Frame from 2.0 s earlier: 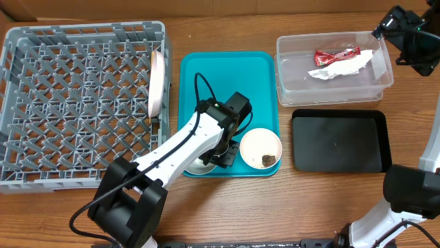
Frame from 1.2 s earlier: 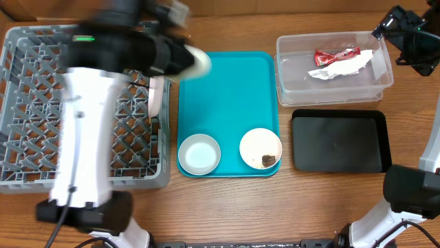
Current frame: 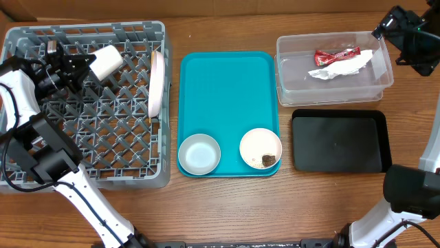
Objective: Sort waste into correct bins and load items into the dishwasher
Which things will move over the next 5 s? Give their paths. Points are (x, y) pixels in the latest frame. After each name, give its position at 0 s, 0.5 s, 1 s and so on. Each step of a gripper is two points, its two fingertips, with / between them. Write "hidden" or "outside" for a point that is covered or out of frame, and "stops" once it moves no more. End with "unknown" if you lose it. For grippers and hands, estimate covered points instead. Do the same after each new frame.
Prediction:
white cup: (106, 62) (101, 74) (101, 76) (102, 76) (97, 78) (92, 88) (90, 92) stops
robot's left gripper: (97, 57)/(97, 57) (92, 68)/(92, 68) (92, 69)/(92, 69) (93, 69)/(93, 69) (88, 79)/(87, 77) (86, 104)/(88, 86) (62, 93)/(64, 88) (95, 67)/(95, 67) (91, 79)/(91, 79) (96, 72)/(96, 71) (95, 77)/(95, 77)

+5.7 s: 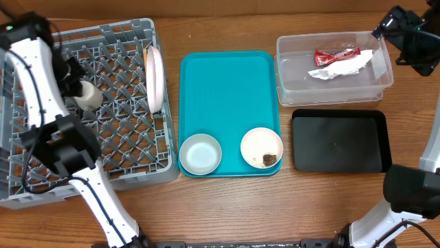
pink plate: (155, 79) (155, 79) (155, 81) (155, 84) (156, 88) (156, 90) (156, 90) (156, 89) (156, 84) (155, 79) (155, 79)
robot's left gripper: (81, 96)/(81, 96) (81, 70)/(86, 66) (129, 68)/(165, 58) (174, 144)/(190, 142) (165, 162)/(181, 158) (167, 147)/(183, 143) (156, 144)/(166, 144) (126, 170)/(126, 170) (140, 173)/(140, 173) (153, 166)/(153, 166) (124, 142)/(144, 131)

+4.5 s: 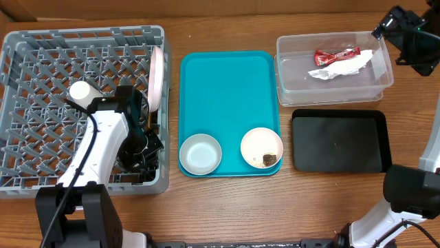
light grey bowl: (200, 154) (200, 154) (200, 154) (199, 157) (198, 149) (199, 112) hidden (98, 26) (96, 33) (93, 33) (89, 34)
robot's left gripper: (153, 166)/(153, 166) (124, 142)/(144, 131) (203, 135)/(229, 135) (210, 161)/(229, 161) (218, 161)/(219, 161) (178, 15)/(178, 15) outside (91, 24)/(91, 23) (94, 29)/(94, 28) (91, 26)/(91, 26) (93, 31)/(93, 30)

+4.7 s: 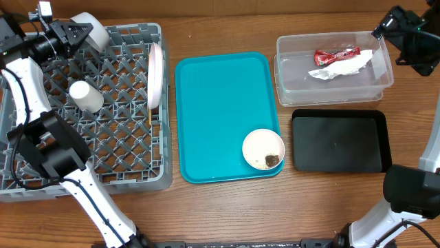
light grey bowl: (91, 32) (87, 35) (81, 49) (80, 52) (81, 52) (84, 56) (86, 59) hidden (86, 59) stops
robot's left gripper: (91, 27)/(91, 27) (92, 38)/(92, 36) (63, 62)/(63, 51) (72, 37)/(72, 36) (65, 47)/(65, 47) (78, 57)/(78, 57) (64, 26)/(93, 10) (163, 63)/(182, 53) (246, 121)/(274, 129) (243, 124)/(266, 128) (135, 84)/(179, 72)
robot's right gripper: (376, 34)/(408, 58) (376, 34)/(408, 58) (375, 34)/(408, 58) (376, 34)/(408, 58) (376, 34)/(408, 58) (376, 34)/(408, 58) (375, 34)/(408, 58) (376, 34)/(408, 58) (376, 34)/(408, 58) (375, 34)/(408, 58) (373, 24)/(404, 49)

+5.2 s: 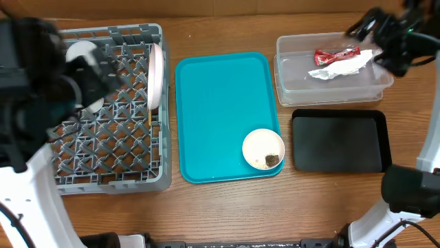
pale pink bowl: (263, 149) (263, 149) (263, 149) (263, 149) (252, 151) (237, 151) stops
brown food piece: (272, 161) (272, 161) (272, 161) (272, 161) hidden (244, 156) (244, 156) hidden hidden hidden hidden
white rice: (262, 152) (262, 152) (262, 152) (262, 152) (251, 153) (237, 153) (234, 152) hidden hidden hidden hidden
robot's left gripper: (72, 97)/(112, 69) (33, 109)/(71, 73) (32, 109)/(70, 74) (32, 109)/(70, 74) (32, 109)/(70, 74) (32, 109)/(70, 74) (47, 105)/(82, 70) (51, 103)/(86, 69) stops
robot's right gripper: (339, 40)/(367, 62) (254, 128)/(291, 126) (227, 150)/(260, 142) (240, 158)/(256, 153) (233, 158)/(233, 158) (209, 157)/(223, 147) (235, 117)/(254, 114) (214, 157)/(230, 149) (212, 178)/(225, 164) (219, 172)/(225, 165) (224, 168)/(224, 168)

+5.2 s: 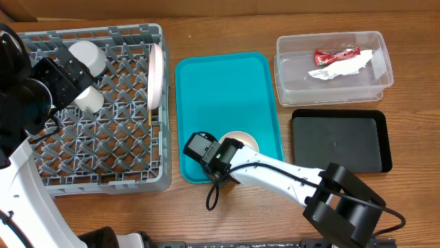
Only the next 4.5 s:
pale pink bowl: (238, 152) (263, 129) (318, 115) (342, 118) (337, 126) (335, 127) (336, 124) (337, 122) (338, 120) (333, 116)
brown food piece: hidden (279, 129) (319, 124) (346, 126) (346, 135) (349, 143) (354, 149) (358, 156) stops
white rice: hidden (276, 121) (317, 117) (345, 119) (345, 129) (345, 136) (344, 142) (343, 147) stops
robot's right gripper: (225, 166)/(226, 166) (239, 135)/(239, 135) (301, 106)/(301, 106) (338, 103)/(338, 103) (334, 108)/(334, 108) (341, 112)/(341, 112) (346, 107)/(346, 107) (345, 108)/(345, 108) (350, 100)/(350, 100) (346, 101)/(346, 101)

